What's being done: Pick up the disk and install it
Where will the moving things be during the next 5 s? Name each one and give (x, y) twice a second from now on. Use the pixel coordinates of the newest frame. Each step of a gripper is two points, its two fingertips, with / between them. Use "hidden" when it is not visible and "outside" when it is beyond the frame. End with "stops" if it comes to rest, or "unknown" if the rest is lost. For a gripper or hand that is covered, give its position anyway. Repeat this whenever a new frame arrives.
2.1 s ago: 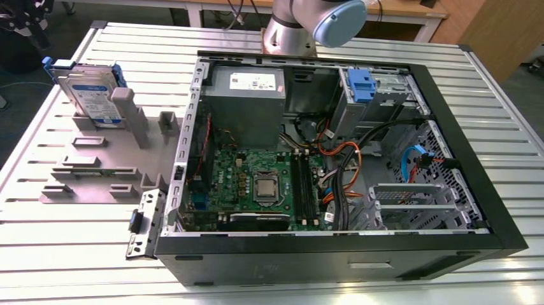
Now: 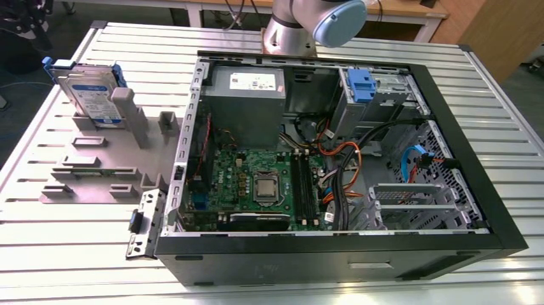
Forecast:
gripper: (46, 49)/(45, 49) (47, 49)/(46, 49) (47, 49)/(47, 49) (47, 50)/(47, 50) (50, 50)/(48, 51) (54, 47)/(48, 52) (58, 47)/(49, 55) (61, 44)/(46, 59) stops

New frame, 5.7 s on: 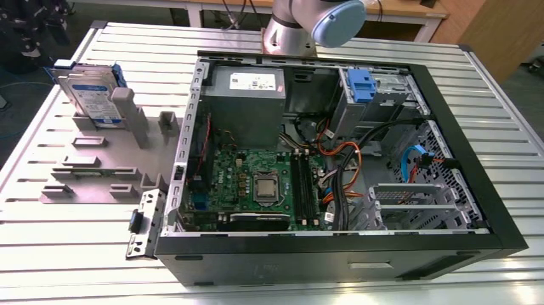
gripper: (65, 46)/(48, 65) (67, 51)/(50, 70) (67, 55)/(51, 75) (70, 58)/(55, 78) (73, 62)/(58, 82) (75, 66)/(62, 86) (77, 72)/(66, 88) stops

